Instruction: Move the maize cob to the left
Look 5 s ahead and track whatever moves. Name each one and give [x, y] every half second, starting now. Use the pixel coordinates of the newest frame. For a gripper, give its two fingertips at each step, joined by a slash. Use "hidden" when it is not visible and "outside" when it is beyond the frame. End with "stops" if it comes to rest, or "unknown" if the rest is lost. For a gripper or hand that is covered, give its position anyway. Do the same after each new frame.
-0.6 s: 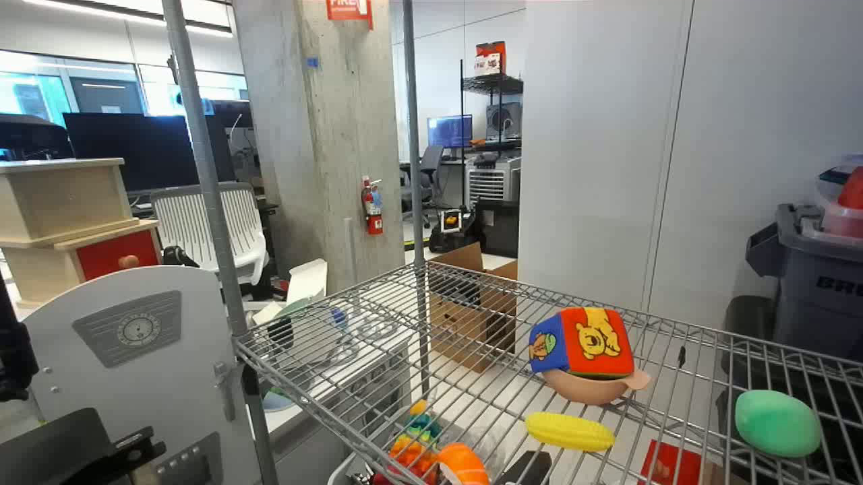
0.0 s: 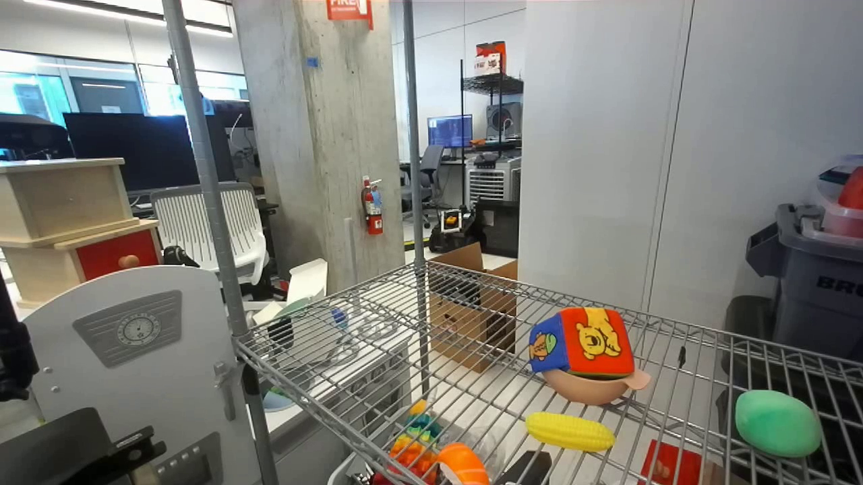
gripper: outside outside/[366, 62] [579, 238]/[459, 220] [562, 329]/[495, 287] [599, 402]/[547, 347] [574, 455]/[534, 399] [581, 462]/[545, 408] [593, 446]/[559, 397] [582, 468]/[555, 422] [575, 463]/[558, 433] [569, 452]/[561, 439]

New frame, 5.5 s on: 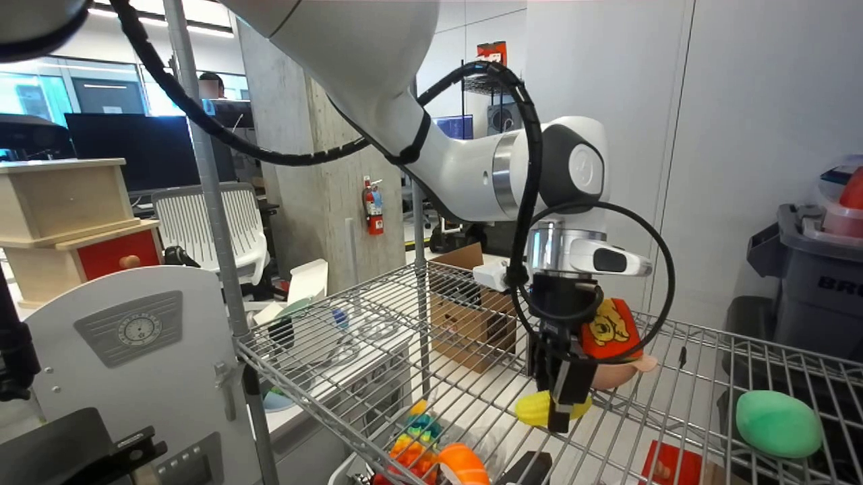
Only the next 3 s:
yellow toy maize cob: [553, 407] [481, 310] [417, 315] [412, 349] [417, 385] stops
gripper: [559, 432]/[550, 422] [493, 326]/[484, 322] [419, 320]/[412, 319] [417, 383]/[409, 381] [427, 389]/[410, 387] [442, 355]/[412, 357] [435, 278]/[402, 284]

